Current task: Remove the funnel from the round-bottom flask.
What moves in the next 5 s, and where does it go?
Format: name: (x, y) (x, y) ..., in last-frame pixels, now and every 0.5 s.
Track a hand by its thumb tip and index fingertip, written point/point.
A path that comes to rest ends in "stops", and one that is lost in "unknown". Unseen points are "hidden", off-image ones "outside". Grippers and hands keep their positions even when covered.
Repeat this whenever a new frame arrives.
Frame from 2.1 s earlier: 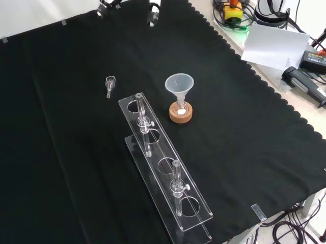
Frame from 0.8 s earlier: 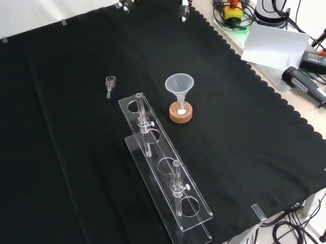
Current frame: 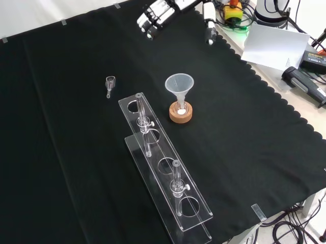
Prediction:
white five-fingered robot hand: (210, 43)/(151, 39) (210, 59)/(152, 54) (209, 72)/(154, 66) (210, 80)/(156, 76) (210, 88)/(158, 86) (209, 91)/(158, 88) (207, 91)/(156, 88) (201, 91)/(151, 87) (196, 91)/(146, 87) stops

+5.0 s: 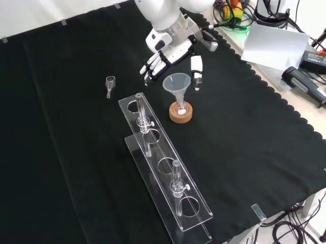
translucent plastic funnel: (177, 87) (177, 87) (177, 87) (177, 87) (177, 87) (178, 87) (179, 87) (180, 86) (181, 85) (179, 83) (174, 77)
white five-fingered robot hand: (196, 89)/(148, 85) (195, 88)/(148, 83) (196, 89)/(149, 84) (195, 87)/(151, 83) (194, 86)/(155, 84) (195, 86)/(158, 84) (197, 87)/(160, 83) (199, 87)/(162, 82) (199, 87)/(162, 81) (197, 85)/(160, 78) (192, 79)/(155, 71)

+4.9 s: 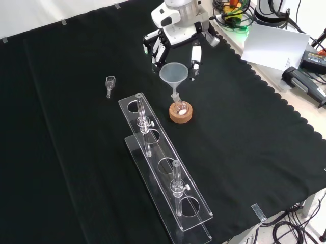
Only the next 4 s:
translucent plastic funnel: (174, 77) (174, 76) (175, 77) (176, 77) (175, 75) (175, 72) (174, 69) (173, 61) (171, 52)
white five-fingered robot hand: (192, 79)/(155, 72) (192, 78)/(155, 71) (193, 79)/(157, 71) (194, 79)/(157, 71) (193, 76)/(157, 69) (193, 73)/(156, 66) (192, 70)/(156, 62) (191, 62)/(154, 54) (190, 53)/(152, 44)

